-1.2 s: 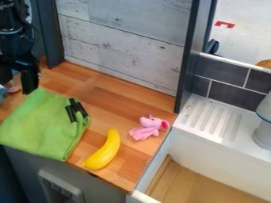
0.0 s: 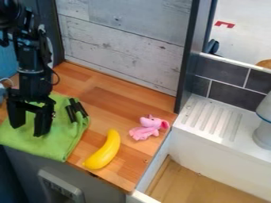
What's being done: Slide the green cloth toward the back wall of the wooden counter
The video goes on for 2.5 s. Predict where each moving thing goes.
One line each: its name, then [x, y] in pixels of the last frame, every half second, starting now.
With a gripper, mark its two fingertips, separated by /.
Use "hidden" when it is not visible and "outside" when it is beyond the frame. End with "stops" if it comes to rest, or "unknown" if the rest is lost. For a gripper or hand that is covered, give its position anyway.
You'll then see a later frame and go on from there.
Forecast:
green cloth: [44, 124] [46, 121] [58, 107] [74, 96] [77, 95] [77, 95]
black robot gripper: [17, 127]/[41, 135] [23, 125]/[47, 132] [41, 106]/[63, 112] [59, 89]/[79, 96] [55, 79]/[75, 86] [45, 69]/[68, 77]

